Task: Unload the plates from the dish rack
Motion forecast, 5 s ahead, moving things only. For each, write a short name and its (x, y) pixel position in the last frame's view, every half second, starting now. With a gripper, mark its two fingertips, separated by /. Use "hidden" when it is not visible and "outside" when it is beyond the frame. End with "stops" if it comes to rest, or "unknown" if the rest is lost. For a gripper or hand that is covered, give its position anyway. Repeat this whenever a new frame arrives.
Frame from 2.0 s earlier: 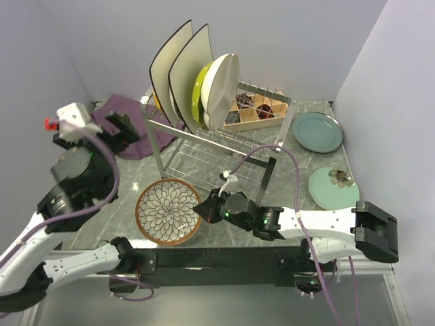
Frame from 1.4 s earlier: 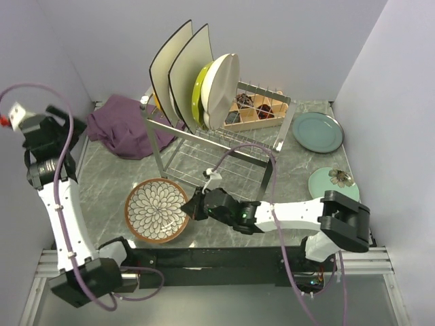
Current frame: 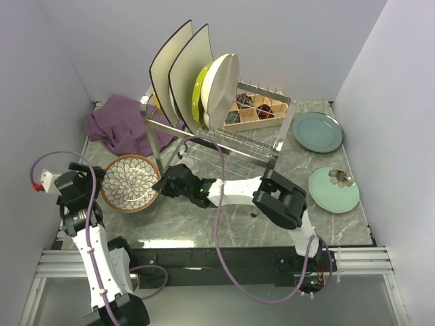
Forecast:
brown-rimmed petal-patterned plate: (130, 183) (124, 185) (116, 181) (118, 182) (119, 181) (119, 181) (118, 181) (113, 177) (109, 174) stops
robot's left gripper: (88, 189)/(96, 167) (71, 188)/(74, 163) (79, 196)/(78, 170) (81, 198)/(79, 173) (97, 198)/(94, 174) (113, 191)/(113, 191) (138, 192)/(138, 192) (139, 196)/(139, 196) (132, 189)/(132, 189) (121, 180)/(121, 179) (114, 151)/(128, 138)
robot's right gripper: (154, 186)/(154, 186) (146, 190)/(146, 190) (134, 184)/(137, 186) (133, 185)/(141, 190) (138, 191)/(147, 192) (151, 215)/(161, 210) (179, 206)/(189, 200) (188, 203)/(198, 197) (190, 202)/(199, 196) (195, 187)/(210, 181) (226, 93)/(247, 96)

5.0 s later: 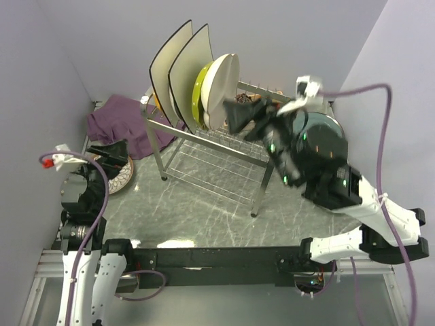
cream divided plate: (220, 91) (220, 91) (220, 91) (222, 91) (227, 88) (225, 87) (226, 86) (225, 84) (229, 78) (235, 77) (225, 108)
robot's left gripper: (111, 152)/(125, 138) (133, 159)/(150, 155) (139, 163)/(155, 164) (144, 163)/(159, 165) (144, 163)/(159, 163) (144, 161)/(158, 159) (139, 156)/(154, 154) (139, 157)/(154, 155) (139, 157)/(154, 155) (138, 156)/(153, 154) (145, 160)/(158, 159)
robot's right gripper: (225, 99)/(245, 101) (199, 83)/(219, 84) (200, 79)/(213, 82) (205, 79)/(210, 80) (220, 83)/(221, 83) (217, 85)/(219, 85) (219, 90)/(221, 90) (219, 89)/(221, 88) (223, 78)/(224, 77) (227, 79)/(229, 78) (216, 130)/(218, 128)

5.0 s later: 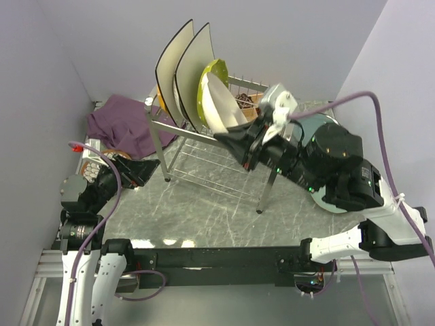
cream divided plate: (225, 109) (225, 128) (203, 179) (181, 230) (179, 230) (173, 221) (160, 221) (159, 221) (158, 222) (153, 222) (147, 222)
robot's left gripper: (145, 160)/(158, 159) (145, 162)/(158, 159) (120, 147)/(137, 139) (99, 132)/(119, 119) (102, 136)/(123, 124) (104, 141)/(125, 129) (107, 141)/(127, 129) (110, 143)/(130, 131) (110, 145)/(130, 133) stops
robot's right gripper: (216, 130)/(218, 128) (207, 156)/(209, 153) (174, 207)/(175, 204) (178, 259)/(177, 257) (179, 258)/(179, 256) (174, 246)/(174, 244) (157, 246)/(156, 239) (149, 252)/(156, 236) (180, 219)/(192, 217) (182, 213)/(191, 214) (176, 216)/(177, 216)

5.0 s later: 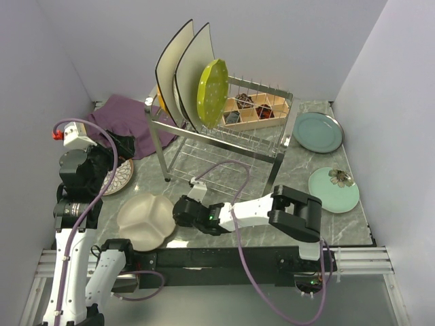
cream divided plate: (147, 222) (131, 222) (117, 223) (109, 225) (103, 226) (102, 225) stops
robot's left gripper: (112, 147)/(132, 136) (112, 147)/(132, 135) (110, 145)/(130, 133) (108, 144)/(129, 133) (108, 144)/(129, 133) (108, 144)/(129, 133) (108, 144)/(129, 133) (108, 145)/(128, 134) (111, 140)/(134, 135) (126, 147)/(147, 146) (146, 162)/(161, 162)
robot's right gripper: (174, 216)/(176, 216) (157, 215)/(159, 215) (145, 215)/(146, 216) (133, 217)/(134, 217) (127, 214)/(130, 214) (126, 211)/(128, 211) (122, 207)/(124, 207) (116, 206)/(124, 204) (126, 205)/(147, 197) (163, 186)/(189, 173) (244, 97)/(274, 98)

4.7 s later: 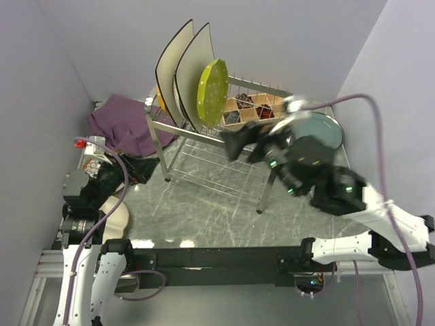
lime green dotted plate: (213, 94) (213, 94) (213, 94) (213, 94) (213, 94) (212, 93) (212, 93) (213, 91) (213, 90) (216, 84) (226, 83)
robot's left gripper: (141, 156)/(158, 157) (146, 163)/(161, 163) (144, 165)/(160, 165) stops
robot's right gripper: (220, 131)/(248, 128) (220, 99)/(237, 96) (200, 99)/(213, 96) (212, 92)/(224, 92) (207, 88)/(221, 87) (197, 90)/(208, 89) (195, 88)/(202, 88) (201, 88)/(201, 88) (204, 86)/(204, 86) (207, 83)/(207, 83) (217, 82)/(217, 82)

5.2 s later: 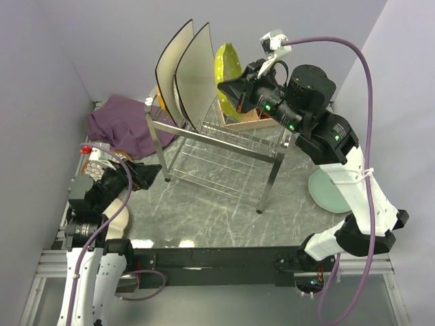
lime green dotted plate: (230, 82) (245, 79) (261, 68) (288, 56) (306, 87) (322, 125) (337, 163) (309, 185) (296, 186) (294, 188) (292, 191)
robot's right gripper: (220, 82)/(220, 82) (231, 81)/(231, 81) (243, 73)/(243, 73) (264, 63)/(264, 63) (308, 69)/(308, 69) (325, 108)/(325, 108) (316, 150)/(316, 150) (294, 167)/(294, 167) (284, 171)/(284, 171) (278, 172)/(278, 172) (277, 174)/(277, 174)

